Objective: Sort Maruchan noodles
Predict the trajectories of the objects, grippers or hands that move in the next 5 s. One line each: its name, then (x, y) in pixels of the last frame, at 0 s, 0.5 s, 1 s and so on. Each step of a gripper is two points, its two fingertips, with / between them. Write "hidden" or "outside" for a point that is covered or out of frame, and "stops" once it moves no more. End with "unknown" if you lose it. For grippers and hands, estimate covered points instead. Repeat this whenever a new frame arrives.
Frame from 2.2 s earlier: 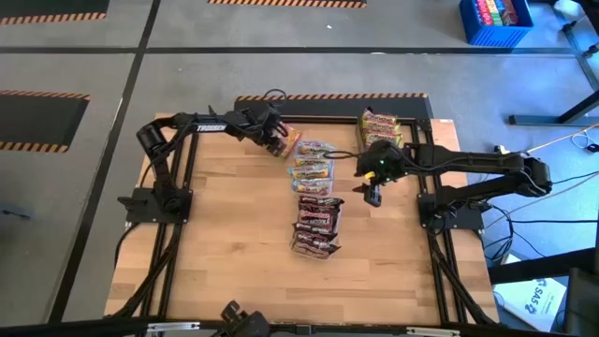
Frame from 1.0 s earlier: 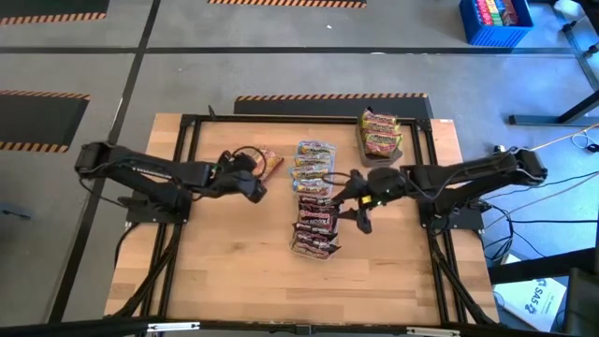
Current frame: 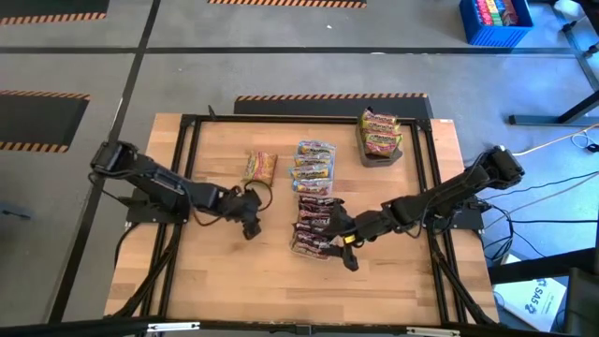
yellow and pink Maruchan noodle packet: (259, 168) (263, 171) (266, 174) (264, 214) (260, 246) (262, 255) (267, 271) (267, 283) (270, 284) (276, 286) (283, 287)
robot's left gripper: (256, 210)/(261, 220) (252, 160)/(262, 168) (256, 165)/(265, 172) (262, 210)/(265, 222) (256, 240)/(255, 254) (257, 243)/(259, 257) (263, 272)/(261, 286) (257, 280)/(254, 296) (261, 275)/(260, 289) (271, 276)/(269, 290) (272, 275)/(270, 289)
robot's right gripper: (318, 252)/(316, 237) (315, 245)/(315, 230) (315, 242)/(315, 227) (320, 255)/(318, 239) (318, 253)/(318, 240) (319, 283)/(319, 269) (324, 321)/(324, 306) (313, 304)/(317, 291) (295, 297)/(301, 289) (293, 295)/(301, 287) (288, 293)/(296, 286)

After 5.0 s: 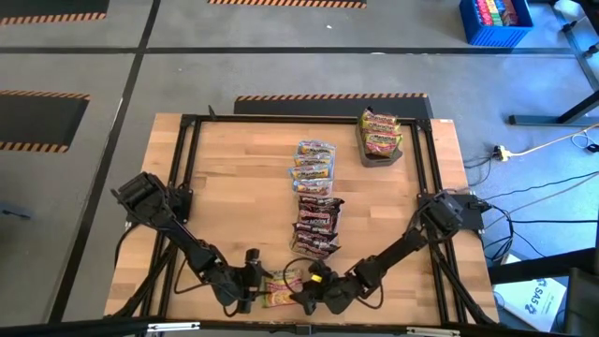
yellow and pink Maruchan noodle packet: (283, 287) (284, 286) (285, 281) (287, 257) (290, 234) (289, 216) (283, 210) (277, 197) (278, 195) (280, 192) (283, 199)
robot's left gripper: (272, 275)/(270, 289) (278, 277)/(276, 292) (268, 277)/(265, 292) (268, 262)/(265, 280) (284, 226)/(284, 246) (291, 213)/(291, 233) (289, 203)/(288, 224) (286, 187)/(287, 207) (286, 192)/(287, 204) (279, 190)/(281, 201) (280, 196)/(282, 206)
robot's right gripper: (288, 293)/(296, 286) (282, 291)/(290, 282) (286, 293)/(289, 288) (297, 287)/(299, 280) (311, 239)/(314, 232) (299, 225)/(301, 217) (294, 214)/(295, 205) (284, 205)/(284, 196) (288, 207)/(289, 188) (304, 206)/(306, 184) (297, 210)/(299, 187)

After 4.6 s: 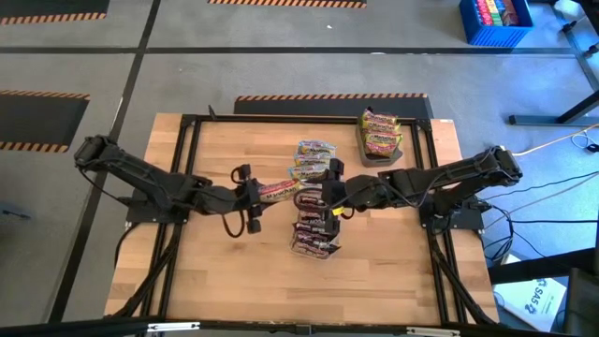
yellow and pink Maruchan noodle packet: (280, 192) (284, 200) (288, 203) (287, 204) (287, 203) (288, 190) (338, 163) (371, 147) (378, 147) stops
robot's left gripper: (278, 189)/(280, 200) (281, 200)/(283, 210) (284, 204)/(285, 213) (285, 203)/(286, 213) (285, 201)/(286, 213) (276, 194)/(277, 208) (268, 190)/(269, 204) stops
robot's right gripper: (304, 206)/(306, 184) (297, 212)/(299, 190) (290, 213)/(291, 195) (284, 215)/(285, 199) (284, 209)/(284, 204) (288, 195)/(289, 189) (330, 165)/(331, 160) (372, 144)/(373, 139) (378, 144)/(380, 140) (376, 151)/(378, 147) (378, 155)/(383, 145)

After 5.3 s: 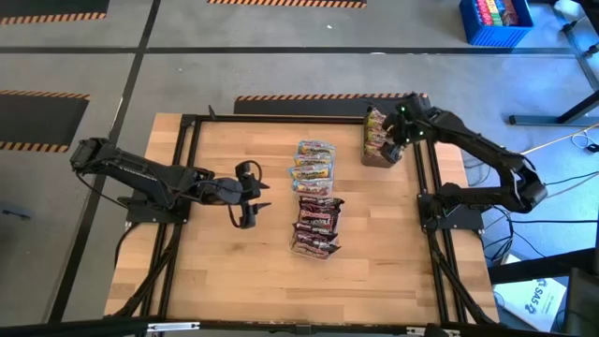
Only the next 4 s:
robot's left gripper: (270, 189)/(272, 203) (268, 170)/(269, 174) (253, 171)/(253, 171) (242, 170)/(242, 171) stops
robot's right gripper: (379, 150)/(386, 138) (359, 148)/(361, 140) (352, 152)/(352, 152) (373, 150)/(373, 150) (377, 165)/(377, 165) (376, 174)/(376, 174) stops

